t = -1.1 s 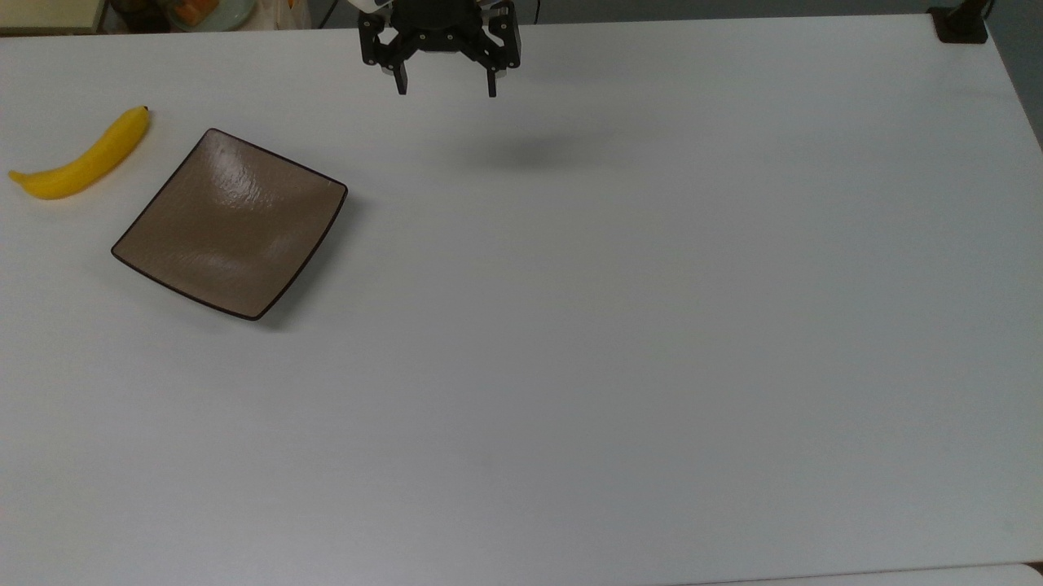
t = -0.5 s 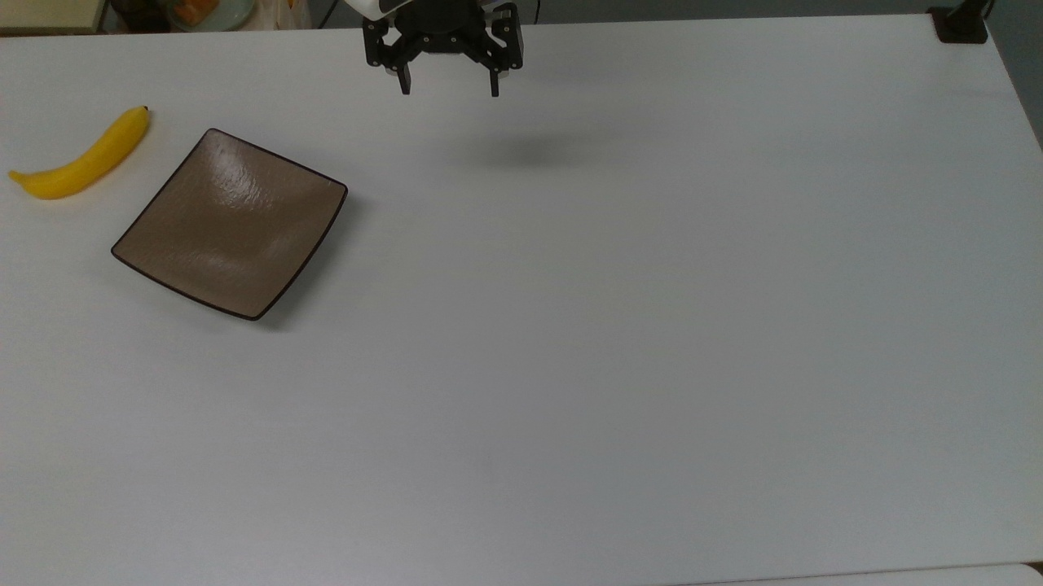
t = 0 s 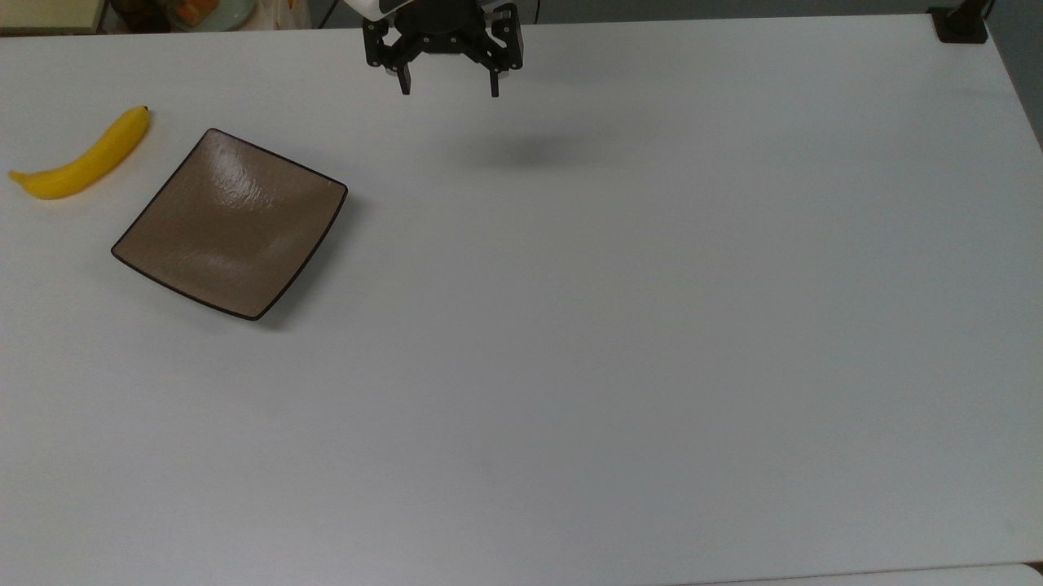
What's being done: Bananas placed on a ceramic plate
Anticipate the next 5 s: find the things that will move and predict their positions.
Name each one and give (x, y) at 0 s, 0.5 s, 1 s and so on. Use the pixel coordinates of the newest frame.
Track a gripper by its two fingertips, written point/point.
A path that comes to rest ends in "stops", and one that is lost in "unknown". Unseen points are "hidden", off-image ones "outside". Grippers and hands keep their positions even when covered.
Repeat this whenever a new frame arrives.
yellow banana: (90, 164) (90, 164) (90, 164) (90, 164) (90, 164) (90, 164) (90, 164) (91, 164) (71, 166) (85, 171) (144, 199)
gripper: (409, 87)/(490, 88) (400, 87)/(480, 90) (317, 93)/(396, 106) (172, 77)/(237, 105) (86, 91)/(136, 129) (81, 118)/(122, 159) (79, 137)/(115, 178) (83, 164)/(98, 182) (65, 167)/(76, 180) (73, 172)/(84, 184) (136, 199)/(149, 210)

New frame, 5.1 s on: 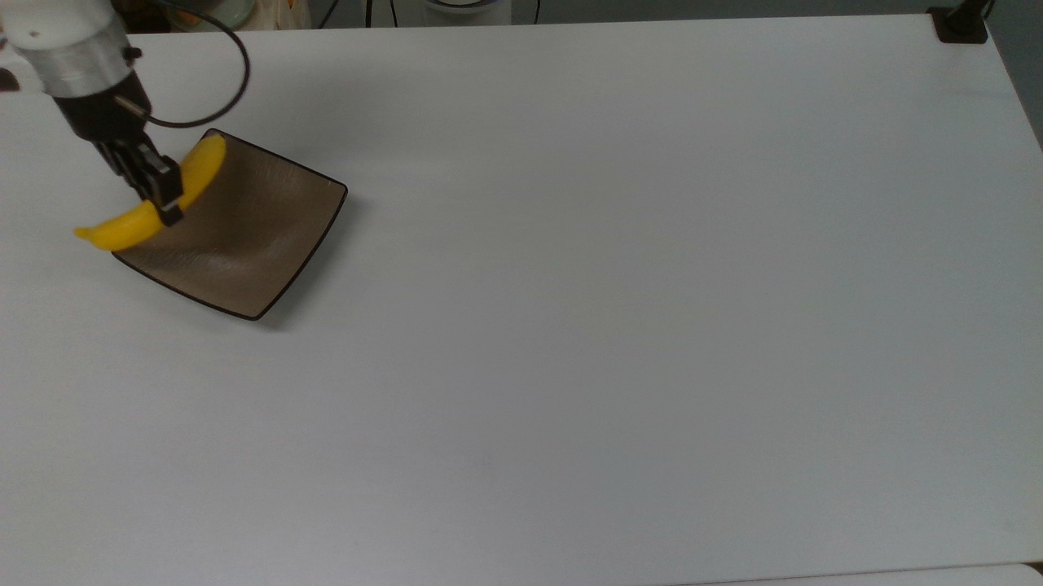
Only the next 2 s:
yellow banana: (160, 207) (191, 236) (200, 247) stops
gripper: (160, 209)/(175, 220) (175, 206)/(226, 236) (227, 149)/(299, 169) (304, 67)/(389, 71) (364, 62)/(450, 58)

